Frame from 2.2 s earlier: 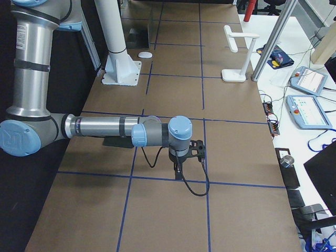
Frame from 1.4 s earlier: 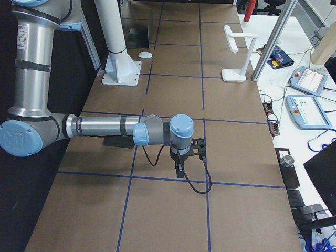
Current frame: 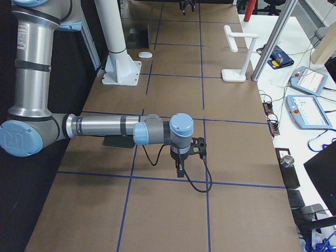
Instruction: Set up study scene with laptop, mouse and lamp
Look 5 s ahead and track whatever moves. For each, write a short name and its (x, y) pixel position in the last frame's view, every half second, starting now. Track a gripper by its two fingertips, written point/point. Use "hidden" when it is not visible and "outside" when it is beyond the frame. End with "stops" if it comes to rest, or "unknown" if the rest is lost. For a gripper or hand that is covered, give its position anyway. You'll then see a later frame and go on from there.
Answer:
grey laptop: (140, 36) (140, 36) (140, 36) (140, 36) (140, 36) (140, 36) (142, 35) (149, 34) (156, 34) (167, 39) (177, 45)
robot's left gripper: (193, 11)/(186, 14) (176, 12)/(166, 14) (165, 14)/(155, 13) (158, 17)/(148, 15) (155, 18)/(145, 16) (155, 20)/(145, 17) (152, 21)/(148, 20) (155, 19)/(154, 19) (165, 14)/(165, 14) (174, 15)/(173, 15) (188, 21)/(187, 21)

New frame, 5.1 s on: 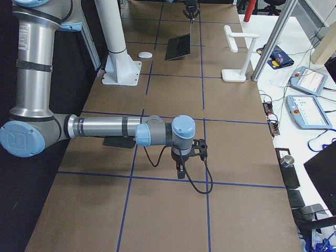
grey laptop: (180, 46) (188, 54) (196, 62) (198, 64) stops
robot's left gripper: (191, 23)/(190, 23) (201, 29)/(200, 29) (209, 41)/(209, 41) (213, 45)/(212, 45) (215, 43)/(211, 44) (220, 33)/(209, 35) (216, 26)/(205, 28) (211, 18)/(201, 21) (203, 6)/(197, 10) (198, 3)/(194, 7) (198, 2)/(194, 6)
robot's right gripper: (178, 158)/(180, 176) (178, 158)/(180, 175) (179, 158)/(180, 175) (178, 158)/(180, 176) (178, 158)/(180, 176) (179, 157)/(181, 175) (181, 153)/(183, 170) (183, 141)/(186, 157) (182, 122)/(184, 136) (170, 113)/(169, 128) (152, 119)/(150, 133)

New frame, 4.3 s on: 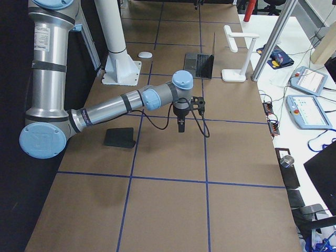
black mouse pad: (119, 138) (119, 138) (119, 138) (119, 138) (119, 138) (119, 138) (119, 138) (124, 135) (134, 131) (143, 127) (157, 118)
robot's right gripper: (178, 114)/(177, 128) (160, 116)/(158, 130) (145, 124)/(143, 137) (136, 131)/(132, 144) (130, 133)/(126, 147) (128, 135)/(125, 149) (129, 137)/(127, 147) (128, 141)/(128, 143) (132, 136)/(132, 136) (146, 127)/(146, 127) (164, 120)/(164, 120)

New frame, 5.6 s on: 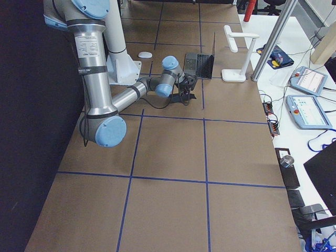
black mouse pad: (182, 98) (187, 95) (193, 93) (199, 90) stops
robot's left gripper: outside/(194, 3) outside/(193, 3) outside/(193, 3) outside/(193, 3) (194, 1)/(191, 5) (185, 10)/(180, 14) (172, 17)/(168, 22) (160, 30)/(158, 36) (149, 42)/(146, 49) (146, 49)/(143, 56) (145, 52)/(143, 58)
robot's right gripper: (187, 97)/(187, 97) (200, 87)/(200, 87) (205, 84)/(205, 85) (208, 84)/(206, 89) (209, 88)/(208, 98) (206, 98)/(208, 107) (196, 118)/(202, 131) (178, 142)/(184, 159) (171, 148)/(177, 165) stops

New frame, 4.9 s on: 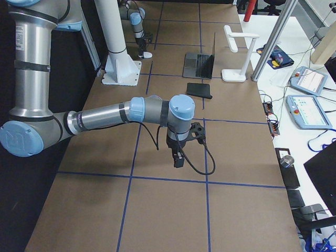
white computer mouse: (145, 55) (145, 54) (146, 53) (152, 51) (157, 50) (171, 58) (183, 69) (194, 80) (200, 88) (200, 91) (200, 91)
robot's left gripper: (145, 51)/(143, 58) (145, 52)/(143, 58) (145, 52)/(144, 56) (150, 49)/(149, 53) (158, 48)/(157, 52) (169, 55)/(168, 60) (181, 66)/(181, 71) (193, 79)/(194, 84) (200, 85)/(200, 91) (200, 83)/(200, 91) (202, 79)/(202, 86)

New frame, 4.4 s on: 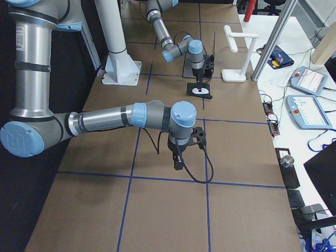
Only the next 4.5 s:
robot's left gripper: (200, 83)/(200, 91) (202, 79)/(202, 87) (199, 68)/(197, 75) (196, 49)/(193, 56) (200, 27)/(195, 32) (197, 8)/(193, 12) outside/(187, 1) outside stops
robot's right gripper: (173, 149)/(176, 167) (173, 148)/(177, 166) (173, 148)/(177, 166) (173, 147)/(177, 166) (172, 150)/(176, 168) (174, 158)/(177, 176) (175, 159)/(177, 177) (175, 157)/(178, 176) stops

